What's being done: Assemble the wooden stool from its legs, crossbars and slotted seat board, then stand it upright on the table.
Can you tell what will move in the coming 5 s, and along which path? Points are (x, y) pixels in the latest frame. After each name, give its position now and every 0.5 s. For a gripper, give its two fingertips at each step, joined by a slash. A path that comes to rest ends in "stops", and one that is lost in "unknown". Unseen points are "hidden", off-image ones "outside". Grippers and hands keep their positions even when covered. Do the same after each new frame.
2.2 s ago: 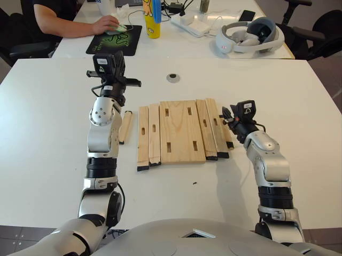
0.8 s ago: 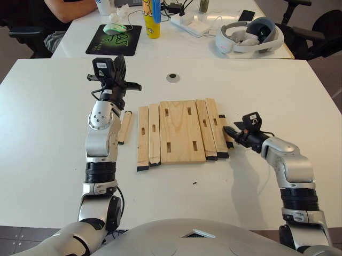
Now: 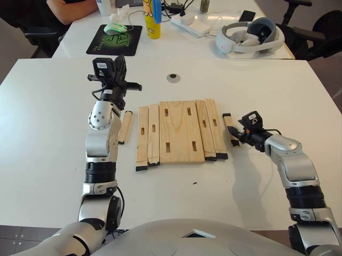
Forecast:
short wooden crossbar with black ends: (231, 130) (233, 129) (233, 129) (233, 128) (228, 94) (214, 71) (202, 73) (197, 78) (190, 76) (183, 71) (158, 80)
left gripper: (119, 56)/(123, 55) (122, 56)/(125, 55) (124, 57)/(127, 56) (122, 57)/(126, 56) (144, 52)/(149, 51) (179, 51)/(183, 51) (195, 63)/(199, 64) (196, 70)/(201, 71) (189, 67)/(194, 67) (181, 61)/(185, 62) (155, 72)/(161, 71)
right gripper: (227, 126)/(238, 121) (226, 126)/(237, 122) (225, 127)/(236, 124) (227, 126)/(237, 124) (222, 95)/(233, 92) (208, 74)/(220, 70) (196, 78)/(208, 73) (191, 84)/(203, 78) (191, 90)/(202, 82) (192, 95)/(203, 85) (207, 104)/(219, 98)

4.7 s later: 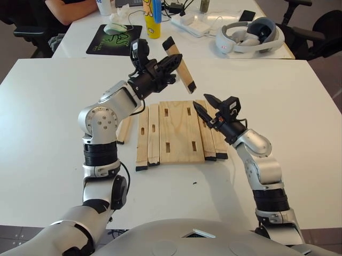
short wooden crossbar with black ends: (180, 65) (144, 90) (139, 107) (135, 111) (135, 113) (141, 112) stops
left gripper: (177, 54)/(182, 55) (140, 83)/(146, 82) (134, 102)/(139, 100) (129, 106)/(135, 104) (129, 108)/(135, 106) (136, 107)/(141, 105) stops
right gripper: (193, 101)/(204, 94) (217, 106)/(229, 101) (211, 105)/(222, 101) (204, 104)/(214, 98) (200, 103)/(210, 97) (201, 103)/(211, 97) (201, 104)/(212, 98) (201, 105)/(212, 100) (200, 105)/(210, 100) (198, 105)/(208, 100) (197, 105)/(207, 100)

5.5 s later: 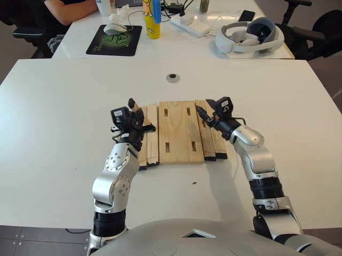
short wooden crossbar with black ends: (142, 116) (146, 117) (150, 118) stops
slotted wooden leg with black tip: (142, 138) (140, 138) (138, 138) (137, 138) stops
slotted wooden seat board: (180, 131) (182, 133) (185, 135) stops
slotted wooden leg with black tip: (205, 130) (208, 131) (211, 131) stops
slotted wooden leg with black tip: (216, 129) (219, 130) (222, 131) stops
left gripper: (136, 109)/(141, 108) (141, 110)/(146, 110) (146, 112)/(152, 111) (150, 113)/(156, 113) (149, 114)/(155, 114) (149, 114)/(155, 115) (144, 89)/(159, 95) (145, 71)/(163, 77) (156, 62)/(164, 64) (161, 57)/(166, 57) (162, 56)/(167, 56)
right gripper: (196, 105)/(206, 100) (195, 111)/(206, 105) (194, 116)/(205, 110) (194, 121)/(204, 115) (192, 123)/(203, 116) (191, 124)/(201, 117) (190, 122)/(200, 116) (189, 121)/(200, 115) (188, 119)/(199, 114) stops

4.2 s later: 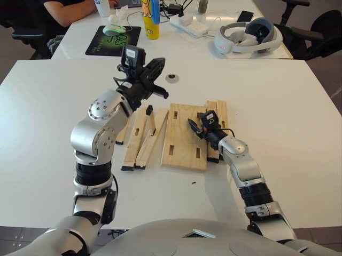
left gripper: (160, 58)/(165, 58) (161, 57)/(166, 57) (163, 56)/(167, 55) (164, 61)/(168, 60) (160, 77)/(165, 78) (138, 58)/(148, 64) (114, 107)/(131, 118) (125, 120)/(143, 129) (136, 133)/(154, 141) (143, 140)/(160, 147) (141, 138)/(159, 142)
right gripper: (188, 118)/(198, 113) (187, 118)/(197, 113) (187, 118)/(196, 113) (186, 119)/(195, 113) (185, 120)/(195, 114) (190, 119)/(200, 113) (203, 117)/(215, 113) (205, 116)/(216, 111) (206, 114)/(217, 110) (206, 113)/(217, 109) (203, 114)/(214, 109)

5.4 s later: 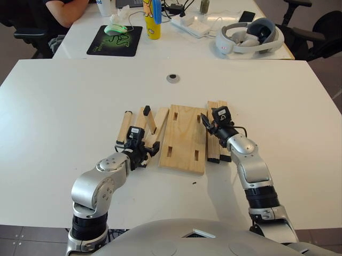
short wooden crossbar with black ends: (150, 120) (150, 120) (150, 120) (149, 111) (148, 65) (150, 16) (163, 21) (175, 27) (181, 29) (178, 32) (194, 54)
slotted wooden leg with black tip: (153, 137) (153, 137) (153, 137) (153, 129) (161, 87) (177, 42) (194, 50) (212, 58) (216, 62) (214, 64) (231, 78)
left gripper: (141, 137)/(159, 142) (143, 140)/(160, 146) (143, 141)/(159, 147) (145, 135)/(155, 138) (148, 99)/(160, 101) (154, 61)/(169, 65) (165, 70)/(176, 75) (175, 78)/(184, 85) (178, 81)/(188, 89) (178, 84)/(187, 92) (143, 76)/(148, 82)
right gripper: (201, 113)/(212, 108) (201, 113)/(212, 109) (201, 114)/(213, 109) (203, 109)/(215, 105) (210, 88)/(222, 85) (216, 63)/(231, 59) (218, 54)/(236, 45) (221, 44)/(241, 31) (220, 42)/(235, 35) (221, 43)/(231, 38) (236, 58)/(243, 57)

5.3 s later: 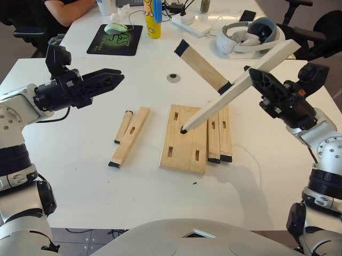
short wooden crossbar with black ends: (204, 67) (197, 108) (192, 119) (191, 122) (189, 125) (186, 127) (186, 133) (185, 133) (183, 132) (183, 129) (184, 126)
slotted wooden leg with black tip: (241, 86) (231, 117) (226, 123) (226, 124) (223, 126) (219, 127) (221, 134) (219, 136) (216, 136) (216, 133) (216, 130)
slotted wooden seat board: (185, 139) (185, 139) (185, 139) (185, 139) (186, 139) (186, 139) (186, 139) (184, 138) (182, 136) (182, 134) (182, 133)
left gripper: (121, 71)/(125, 77) (128, 82)/(132, 87) (135, 81)/(140, 86) (137, 80)/(143, 84) (138, 79)/(144, 84) (138, 79)/(144, 84) (138, 80)/(142, 85) (133, 88)/(140, 94) (129, 97)/(136, 104) (139, 137)/(146, 143) (164, 148)/(168, 149)
right gripper: (245, 67)/(250, 69) (233, 100)/(233, 108) (226, 106)/(225, 118) (224, 107)/(224, 120) (220, 109)/(220, 123) (215, 111)/(215, 125) (217, 119)/(216, 136) (216, 122)/(215, 139) (214, 123)/(212, 140) (214, 121)/(212, 136) (214, 118)/(212, 133)

